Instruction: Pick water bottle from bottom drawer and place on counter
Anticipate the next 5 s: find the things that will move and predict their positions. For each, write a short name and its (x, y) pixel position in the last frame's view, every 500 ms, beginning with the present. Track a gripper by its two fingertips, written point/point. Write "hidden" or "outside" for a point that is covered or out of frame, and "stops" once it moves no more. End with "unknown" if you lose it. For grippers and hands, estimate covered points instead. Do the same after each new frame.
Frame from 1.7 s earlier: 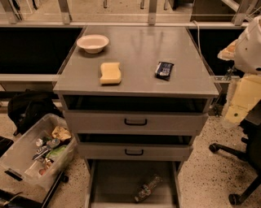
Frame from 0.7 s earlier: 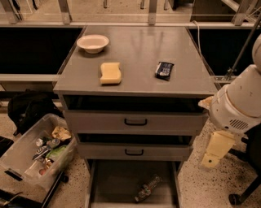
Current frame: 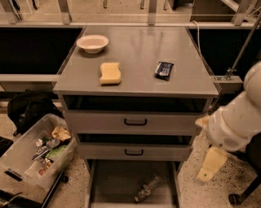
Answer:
robot gripper: (196, 122)/(199, 182) (194, 150)/(196, 197) (190, 171)/(195, 206) (190, 178)/(194, 206) (189, 181)/(194, 206) (189, 185)/(194, 206) (189, 195)/(194, 206) (188, 201)/(191, 206) (189, 197)/(186, 206) (190, 190)/(180, 206) (186, 176)/(172, 206)

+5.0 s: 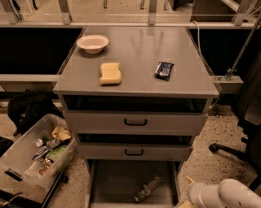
robot gripper: (186, 176)/(172, 206) (183, 171)/(168, 205) (175, 172)/(162, 206) (166, 176)/(155, 206) (163, 178)/(153, 206) (161, 179)/(151, 206) (161, 177)/(148, 206) (159, 175)/(145, 204) (157, 173)/(142, 200) (156, 172)/(143, 200) (152, 172)/(144, 202)

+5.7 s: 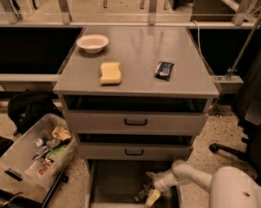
clear plastic water bottle: (148, 188) (148, 188) (148, 188) (148, 188) (148, 188) (148, 188) (148, 188) (148, 188) (148, 188) (146, 182) (145, 180)
robot gripper: (146, 173)/(146, 206) (147, 175)/(145, 206) (148, 177)/(143, 206) (148, 178)/(141, 206) (146, 176)/(139, 206) (145, 174)/(136, 206) (141, 172)/(136, 206) (137, 170)/(138, 206) (137, 167)/(141, 204) (146, 164)/(143, 199) (147, 163)/(144, 197)

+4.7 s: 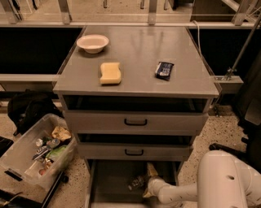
robot gripper: (148, 163)/(144, 197) (146, 163)/(144, 197) (144, 163)/(143, 197) (141, 163)/(143, 196) (139, 164)/(143, 196) (138, 168)/(141, 192) (137, 171)/(139, 188) (137, 173)/(139, 186) (137, 173)/(139, 185) (138, 174)/(139, 186) (139, 175)/(140, 187)

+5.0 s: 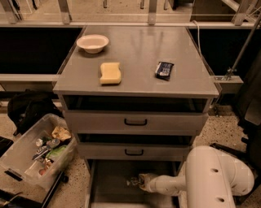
clear plastic water bottle: (145, 181) (148, 179) (152, 170) (154, 168) (162, 162) (171, 150) (174, 146) (171, 136) (169, 126) (169, 120) (168, 111)
robot gripper: (139, 175)/(140, 187) (143, 173)/(143, 186) (148, 165)/(146, 178) (151, 163)/(148, 176) (159, 156)/(155, 169) (168, 145)/(163, 157) (171, 141)/(166, 153) (169, 130)/(163, 144) (167, 120)/(160, 135) (167, 114)/(159, 129) (166, 105)/(158, 120)

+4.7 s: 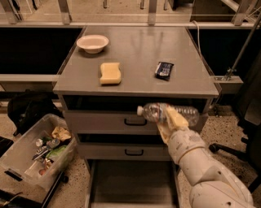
clear plastic water bottle: (169, 114) (168, 110) (167, 101) (163, 81) (160, 65) (160, 57) (160, 51) (160, 47) (156, 44) (156, 52) (156, 55)
robot gripper: (167, 107)/(158, 122) (166, 104)/(157, 119) (165, 94)/(156, 110) (161, 74)/(152, 91) (157, 57)/(148, 75) (157, 49)/(148, 67) (158, 43)/(149, 61) (158, 38)/(150, 55) (155, 34)/(148, 51) (155, 43)/(150, 59) (155, 45)/(150, 61)

